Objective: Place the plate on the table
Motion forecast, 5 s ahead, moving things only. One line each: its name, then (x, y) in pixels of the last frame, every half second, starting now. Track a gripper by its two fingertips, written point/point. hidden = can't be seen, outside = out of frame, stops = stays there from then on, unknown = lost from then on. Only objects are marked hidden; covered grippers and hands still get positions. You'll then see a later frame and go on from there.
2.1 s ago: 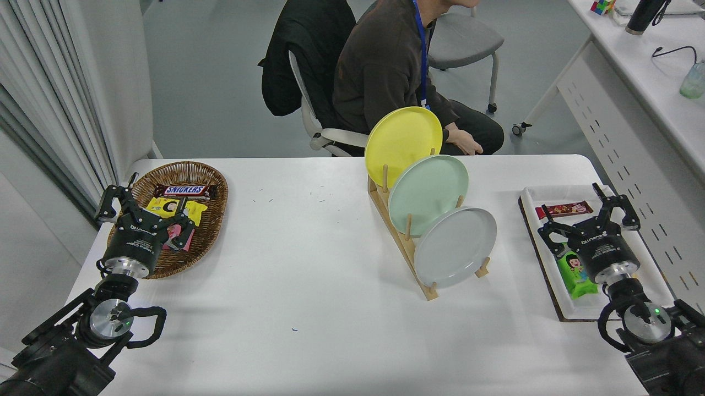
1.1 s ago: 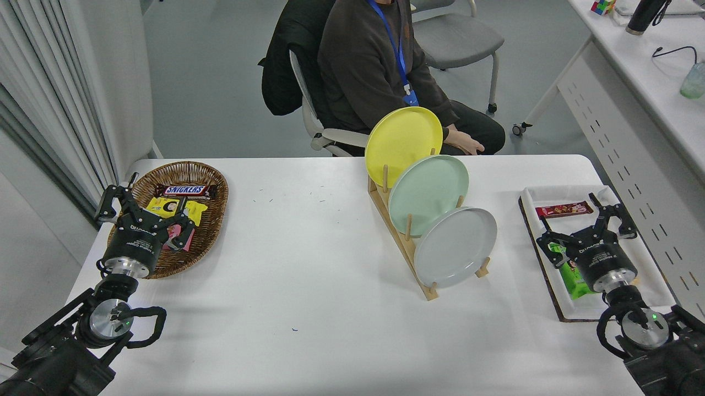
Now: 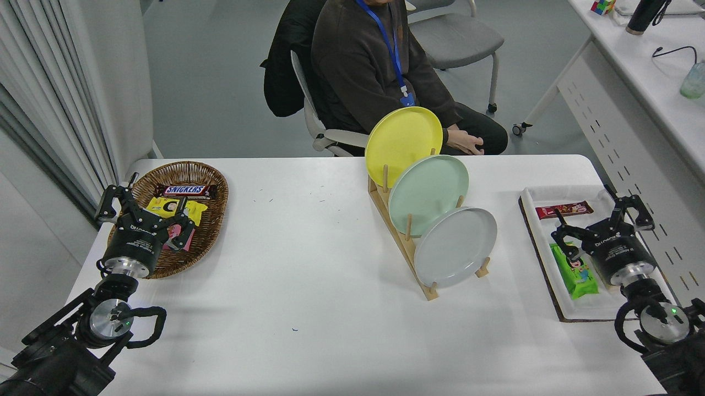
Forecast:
robot's right gripper: (609, 190)/(563, 210) (603, 172)/(561, 201) (598, 162)/(572, 204) (587, 186)/(573, 236) (589, 208)/(582, 260) (592, 204)/(581, 257) (593, 208)/(590, 260) (581, 192)/(578, 243) (567, 189)/(566, 240) (546, 175)/(544, 227) (529, 177)/(530, 228)

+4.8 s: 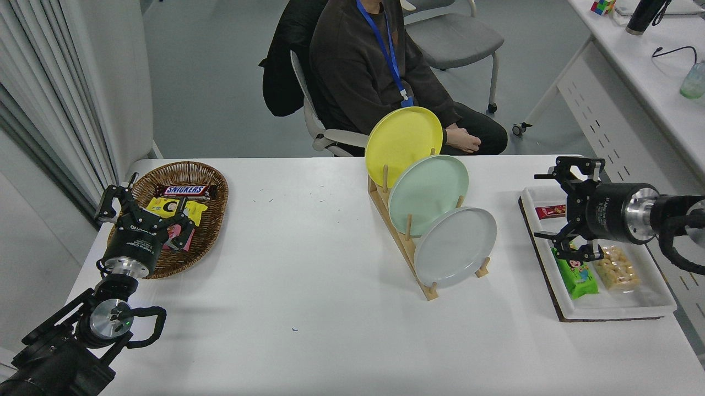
robot's right gripper: (544, 174)/(541, 226) (522, 172)/(526, 221) (483, 176)/(493, 222) (459, 181)/(467, 228) (463, 182)/(468, 229) (466, 180)/(468, 222) (465, 181)/(467, 215) (456, 191)/(459, 222) (455, 195)/(456, 218) (457, 194)/(458, 213) (460, 197)/(462, 214)

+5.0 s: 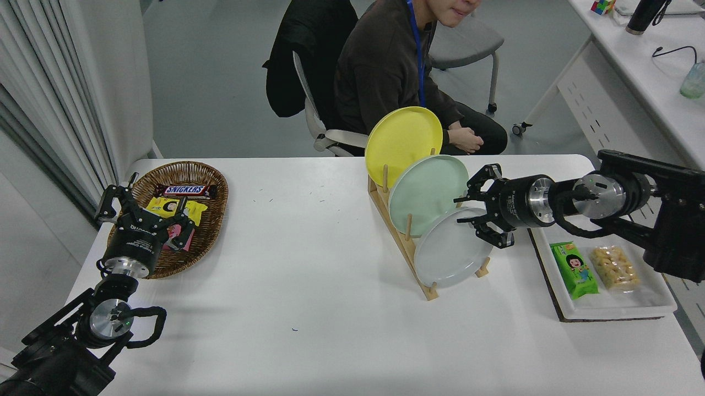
robot's right gripper: (460, 197)/(462, 214) (461, 198)/(463, 212) (462, 197)/(464, 210) (464, 198)/(466, 210) (467, 196)/(468, 204) (471, 197)/(472, 205) (472, 201)/(473, 206) (473, 200)/(474, 207) (473, 201)/(473, 203) (471, 202)/(471, 202) (466, 195)/(466, 195)

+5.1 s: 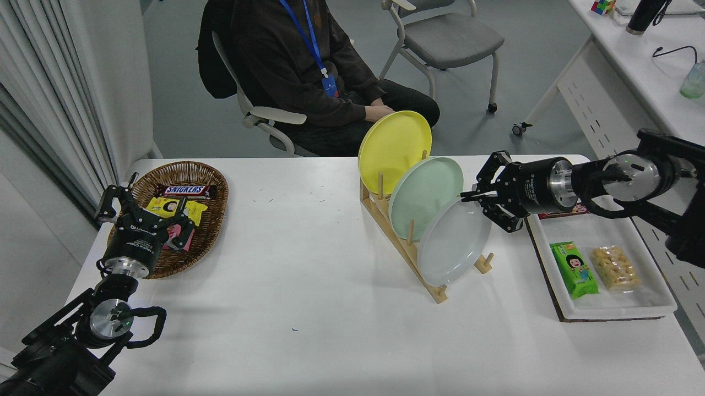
grey plate: (455, 240) (455, 223) (453, 208) (436, 178) (390, 195) (346, 229) (335, 257) (348, 281) (355, 303) (355, 316) (353, 318)
robot's right gripper: (465, 193)/(465, 193) (467, 175)/(467, 175) (467, 150)/(467, 150) (457, 109)/(457, 109) (420, 125)/(420, 125) (376, 179)/(376, 179) (361, 221)/(361, 221) (386, 246)/(386, 246) (394, 271)/(394, 271) (392, 284)/(392, 284) (391, 287)/(391, 287)

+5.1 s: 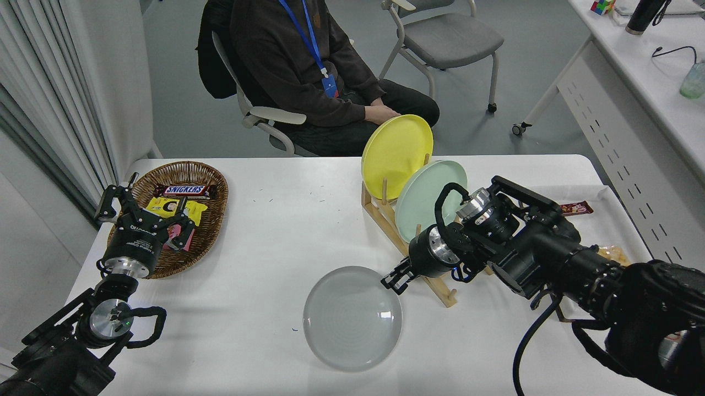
grey plate: (352, 318) (355, 315) (362, 317) (368, 323) stops
robot's right gripper: (390, 286)/(390, 286) (389, 280)/(385, 284) (373, 265)/(366, 276) (351, 241)/(342, 266) (333, 191)/(323, 236) (368, 99)/(355, 149) (479, 2)/(447, 53) outside/(530, 34) (647, 51)/(597, 90) (663, 112)/(614, 145) (645, 149)/(600, 178)

